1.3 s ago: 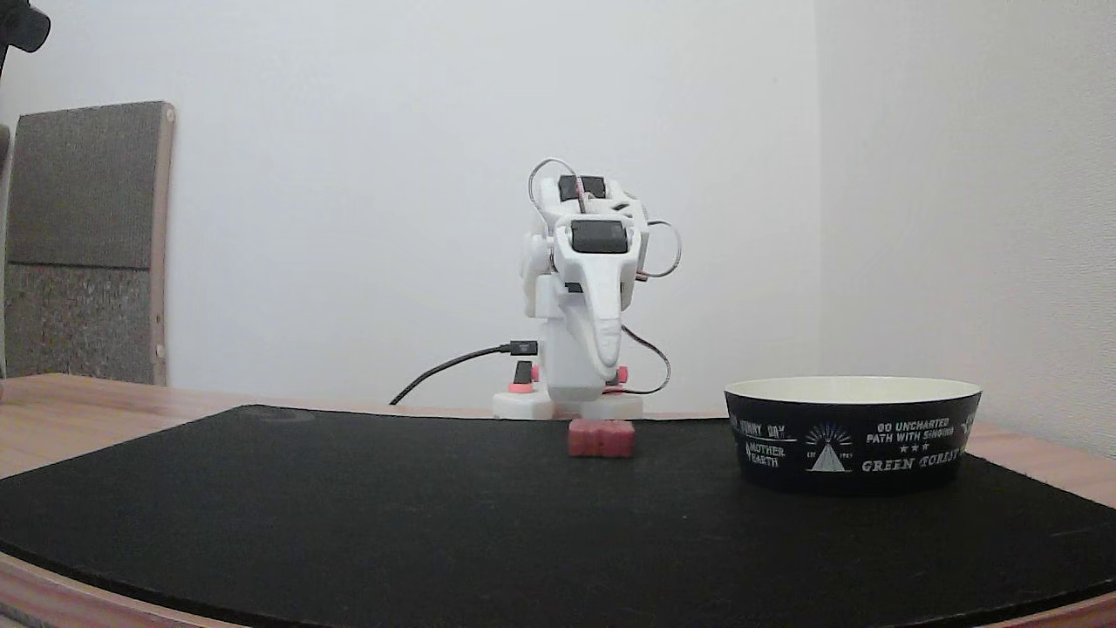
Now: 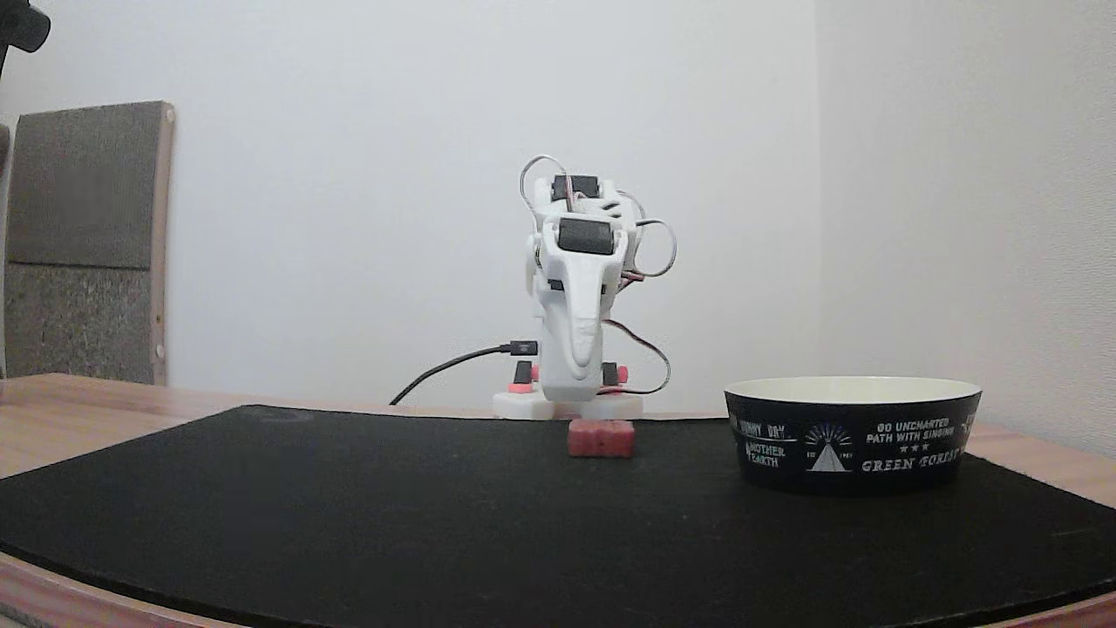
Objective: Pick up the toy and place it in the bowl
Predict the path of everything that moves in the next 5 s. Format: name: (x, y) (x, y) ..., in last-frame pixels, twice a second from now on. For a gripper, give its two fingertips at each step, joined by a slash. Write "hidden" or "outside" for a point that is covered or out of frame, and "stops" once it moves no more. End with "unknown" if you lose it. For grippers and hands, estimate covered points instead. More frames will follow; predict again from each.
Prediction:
red toy block: (602, 438) (602, 438) (602, 438) (602, 438) (602, 438) (602, 438) (687, 390) (773, 341) (842, 413) hidden hidden
white robot gripper: (579, 375)/(577, 386) (587, 336)/(579, 380) (582, 293)/(578, 370) (584, 379)/(581, 408) (596, 434)/(593, 436) (589, 462)/(591, 447) (690, 399)/(674, 405) (791, 336)/(756, 363) (846, 272)/(792, 352) (641, 303)/(626, 352) (593, 339)/(590, 361)

